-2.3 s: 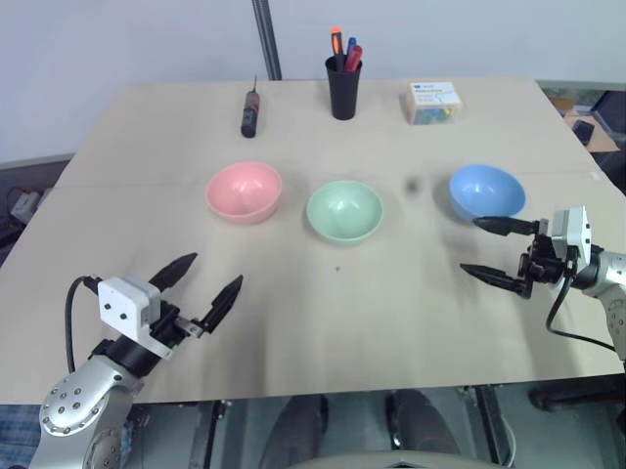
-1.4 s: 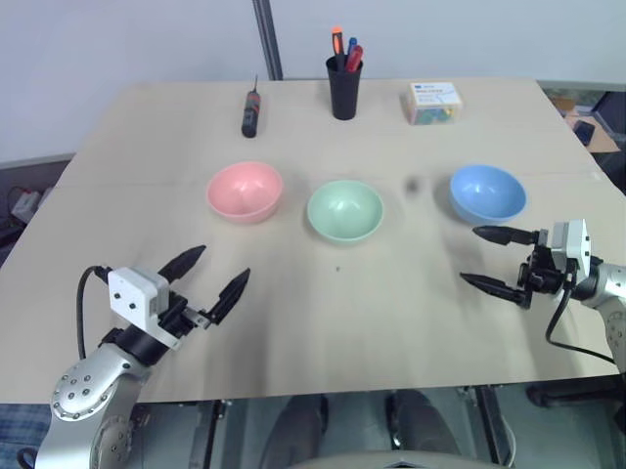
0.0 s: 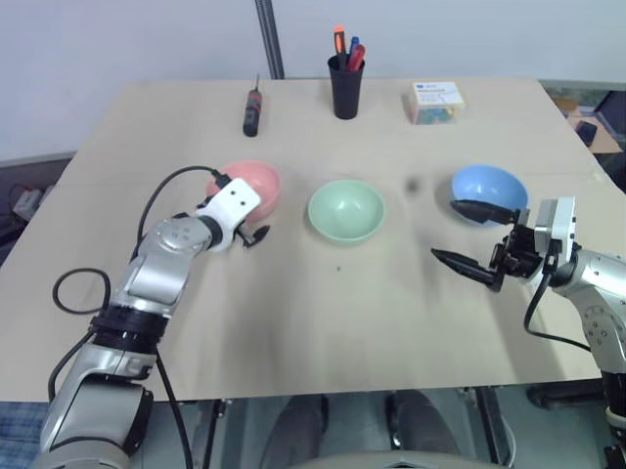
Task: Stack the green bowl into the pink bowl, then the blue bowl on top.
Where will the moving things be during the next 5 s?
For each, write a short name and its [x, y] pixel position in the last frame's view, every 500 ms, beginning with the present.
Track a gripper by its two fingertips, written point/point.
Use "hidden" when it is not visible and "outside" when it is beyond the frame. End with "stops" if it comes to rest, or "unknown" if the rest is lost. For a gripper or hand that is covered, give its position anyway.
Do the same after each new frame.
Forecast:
pink bowl: [245, 191] [240, 191] [299, 184] [352, 219] [359, 276] stops
green bowl: [345, 211] [345, 211] [345, 211] [345, 211] [344, 207] [342, 203] [341, 201] [341, 201] [348, 201] [345, 200] [340, 200]
left gripper: [238, 195]/[270, 226] [254, 204]/[270, 219] [310, 210]/[320, 222] [350, 250]/[358, 264] [351, 305]/[353, 319] [360, 280]/[350, 321] [324, 261]/[323, 315] [233, 237]/[263, 272] [195, 231]/[236, 260] [194, 222]/[235, 250] [197, 211]/[238, 240]
right gripper: [450, 203]/[430, 249] [451, 204]/[430, 251] [451, 207]/[431, 254] [447, 209]/[428, 256] [442, 208]/[424, 255] [442, 206]/[424, 254] [436, 203]/[419, 250] [386, 178]/[379, 226] [350, 182]/[361, 225] [349, 189]/[366, 228] [356, 195]/[375, 230]

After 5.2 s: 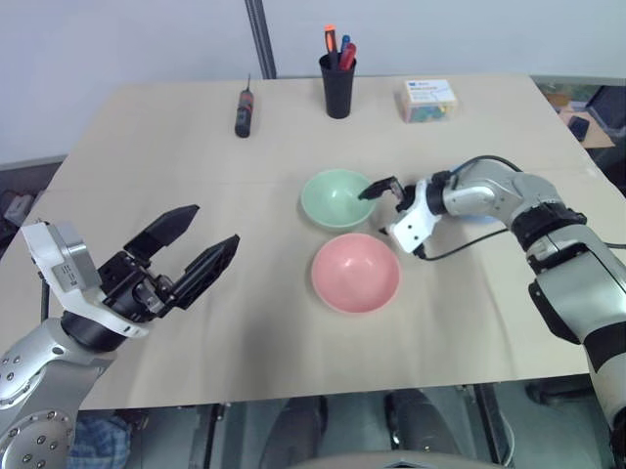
green bowl: [338, 199] [333, 193] [332, 177] [382, 254] [365, 261] [362, 268] stops
blue bowl: [487, 194] [487, 194] [487, 194] [487, 194] [487, 194] [487, 194] [487, 194] [485, 192] [476, 184] [432, 199] [391, 240]
left gripper: [199, 206]/[239, 235] [205, 218]/[244, 247] [211, 223]/[247, 252] [226, 213]/[256, 245] [244, 208]/[268, 242] [247, 211]/[271, 245] [250, 213]/[273, 247] [251, 209]/[275, 244] stops
right gripper: [358, 197]/[379, 231] [352, 210]/[364, 225] [352, 207]/[358, 213] [418, 280]/[426, 285] [401, 287]/[410, 293] [409, 230]/[424, 259] [451, 187]/[445, 213] [468, 201]/[461, 217] [469, 201]/[454, 215] [440, 191]/[424, 216] [409, 188]/[401, 229]

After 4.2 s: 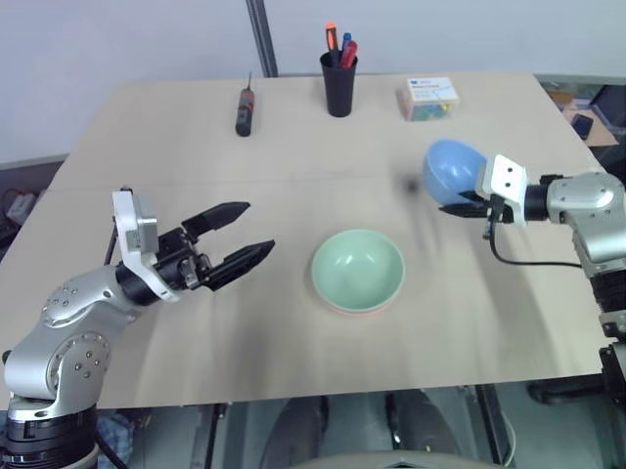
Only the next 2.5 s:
blue bowl: [457, 174] [415, 215] [374, 257] [362, 265] stops
left gripper: [249, 203]/[275, 241] [252, 206]/[276, 243] [254, 209]/[277, 244] [236, 224]/[262, 257] [212, 242]/[244, 273] [198, 253]/[234, 282]
right gripper: [458, 193]/[438, 208] [428, 190]/[415, 221] [397, 186]/[392, 235] [433, 184]/[423, 226] [459, 211]/[449, 247] [479, 234]/[471, 268]

